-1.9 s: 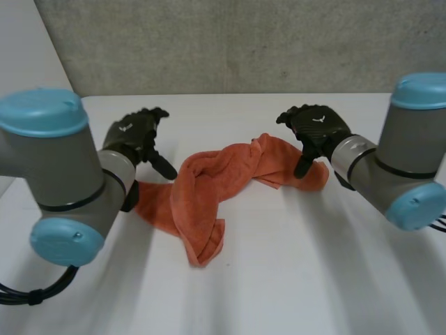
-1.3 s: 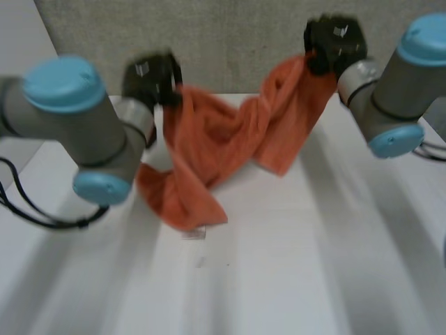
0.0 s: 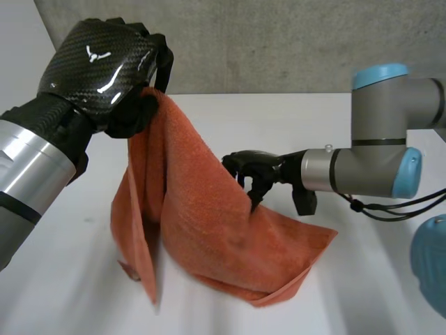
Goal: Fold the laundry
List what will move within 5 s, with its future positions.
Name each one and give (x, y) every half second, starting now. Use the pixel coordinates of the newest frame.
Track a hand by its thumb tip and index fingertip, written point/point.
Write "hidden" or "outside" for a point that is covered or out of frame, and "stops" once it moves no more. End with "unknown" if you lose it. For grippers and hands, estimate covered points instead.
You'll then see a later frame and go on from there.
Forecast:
orange towel: (206, 216) (215, 152) (256, 170) (268, 195) (265, 200) (261, 207) (238, 116) (253, 145) (278, 157) (277, 152) (270, 150)
left robot hand: (152, 103)/(160, 91) (141, 91)/(149, 77) (161, 155)/(171, 141) (174, 170)/(184, 155) (168, 163)/(176, 152) (182, 199)/(190, 187) (144, 97)/(155, 73) (164, 171)/(176, 113) (165, 218)/(170, 152) (181, 212)/(180, 154) (199, 195)/(190, 148)
right robot hand: (251, 208)/(229, 174) (281, 128)/(266, 115) (302, 190)/(282, 169) (286, 194)/(259, 157) (252, 201)/(235, 184) (307, 214)/(289, 200) (324, 119)/(305, 90) (310, 120)/(290, 95) (317, 86)/(298, 55) (313, 74)/(293, 38) (305, 73)/(284, 34)

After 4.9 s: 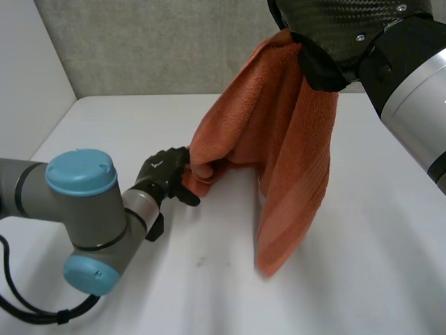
orange towel: (272, 147) (273, 156) (239, 193) (224, 119) (220, 65) (223, 180) (223, 180) (225, 182) (229, 185) (233, 188) (233, 189)
left robot hand: (197, 202)/(192, 152) (201, 175)/(207, 152) (139, 177)/(149, 162) (111, 55)/(119, 40) (95, 81)/(104, 59) (126, 205)/(134, 179) (111, 216)/(121, 182) (104, 214)/(113, 180) (101, 203)/(109, 176) (99, 192)/(105, 172) (97, 188)/(103, 170)
right robot hand: (307, 70)/(285, 31) (305, 84)/(283, 48) (332, 176)/(309, 152) (337, 66)/(323, 43) (331, 81)/(315, 51) (308, 217)/(287, 193) (308, 217)/(288, 192) (319, 219)/(300, 191) (338, 221)/(320, 188) (356, 224)/(340, 186) (339, 258)/(323, 216)

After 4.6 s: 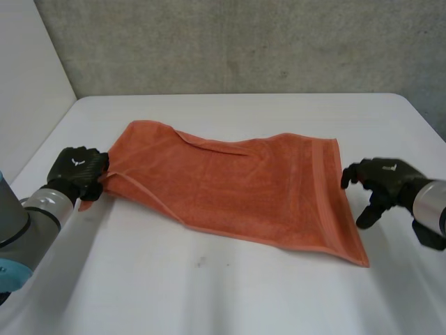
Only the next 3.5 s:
orange towel: (233, 189) (233, 189) (232, 184) (234, 159) (236, 99) (226, 115) (226, 178) (225, 179)
left robot hand: (98, 190)/(105, 172) (97, 188)/(103, 170) (93, 188)/(100, 169) (78, 166)/(87, 145) (72, 68)/(84, 45) (96, 121)/(104, 102) (115, 202)/(124, 179) (95, 208)/(105, 187)
right robot hand: (360, 224)/(344, 186) (337, 254)/(322, 217) (341, 228)/(330, 210) (398, 156)/(380, 137) (410, 33)/(397, 23) (367, 114)/(352, 95) (343, 206)/(324, 181) (348, 218)/(329, 191)

